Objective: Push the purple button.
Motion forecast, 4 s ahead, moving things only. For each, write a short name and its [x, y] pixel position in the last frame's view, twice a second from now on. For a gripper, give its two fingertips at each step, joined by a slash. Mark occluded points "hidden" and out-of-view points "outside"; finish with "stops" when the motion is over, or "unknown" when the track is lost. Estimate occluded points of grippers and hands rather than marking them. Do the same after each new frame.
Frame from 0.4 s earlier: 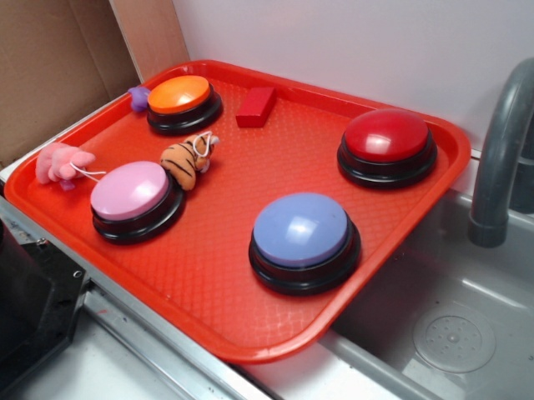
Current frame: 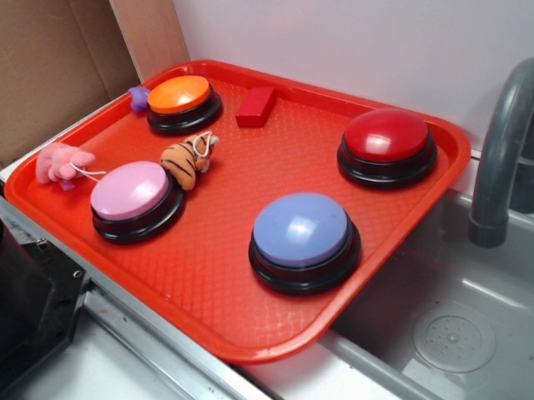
robot's right gripper: outside [179, 55]/[209, 93] [258, 164]/[284, 216] [315, 197]/[338, 250] [295, 184]/[317, 236] [258, 129]/[280, 180] [252, 114]/[273, 164] [248, 109]/[272, 157] [239, 95]/[264, 139]

